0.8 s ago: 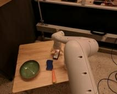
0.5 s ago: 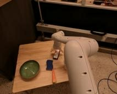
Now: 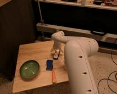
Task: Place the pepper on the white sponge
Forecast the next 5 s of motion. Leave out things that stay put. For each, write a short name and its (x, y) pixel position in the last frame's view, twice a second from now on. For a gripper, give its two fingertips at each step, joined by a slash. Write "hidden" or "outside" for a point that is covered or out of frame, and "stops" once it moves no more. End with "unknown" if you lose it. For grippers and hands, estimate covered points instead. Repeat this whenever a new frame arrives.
orange carrot-shaped vegetable: (54, 77) (54, 77) (54, 77) (54, 77) (54, 77) (54, 77) (54, 77) (54, 77) (55, 78) (57, 79) (56, 78)
robot's right gripper: (51, 52)/(61, 52) (51, 52)/(61, 52) (51, 52)/(61, 52) (50, 53)/(61, 52) (47, 60)/(59, 58) (50, 69)/(62, 66) (49, 76)/(61, 72) (49, 77)/(61, 73) (51, 76)/(60, 73) (54, 74)/(57, 73) (54, 73)/(56, 72)

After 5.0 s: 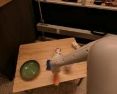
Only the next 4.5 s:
orange carrot-shaped vegetable: (56, 78) (53, 72) (49, 66) (48, 63) (50, 64) (50, 64) (50, 64) (49, 65) (49, 65) (49, 65)
robot's right gripper: (54, 73)/(56, 72) (53, 66)/(56, 66) (46, 60)/(49, 59) (46, 58)/(49, 57) (48, 59)/(51, 58) (47, 59)/(50, 59) (47, 59)/(49, 59) (47, 59)/(49, 59) (44, 60)/(52, 59) (42, 61)/(53, 59)

